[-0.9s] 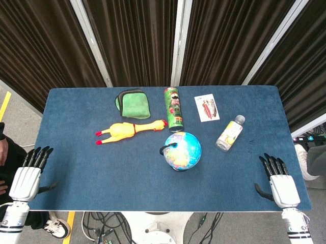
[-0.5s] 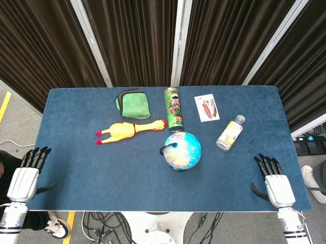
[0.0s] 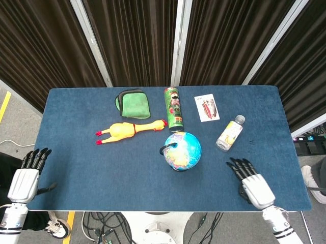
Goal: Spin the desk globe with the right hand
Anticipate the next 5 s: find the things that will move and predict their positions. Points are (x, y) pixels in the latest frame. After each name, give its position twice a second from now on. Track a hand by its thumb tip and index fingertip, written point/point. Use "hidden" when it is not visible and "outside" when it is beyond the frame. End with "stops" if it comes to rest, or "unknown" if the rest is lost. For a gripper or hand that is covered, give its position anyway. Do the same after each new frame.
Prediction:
right robot hand: (240, 188)/(227, 163) (220, 183)/(205, 159) (210, 176)/(193, 153) (207, 160)/(192, 139) (214, 162)/(199, 138) (215, 170)/(199, 147) (213, 162)/(197, 139) (218, 165)/(202, 142) (218, 175)/(201, 153) (212, 167)/(195, 145) (211, 150)/(196, 130)

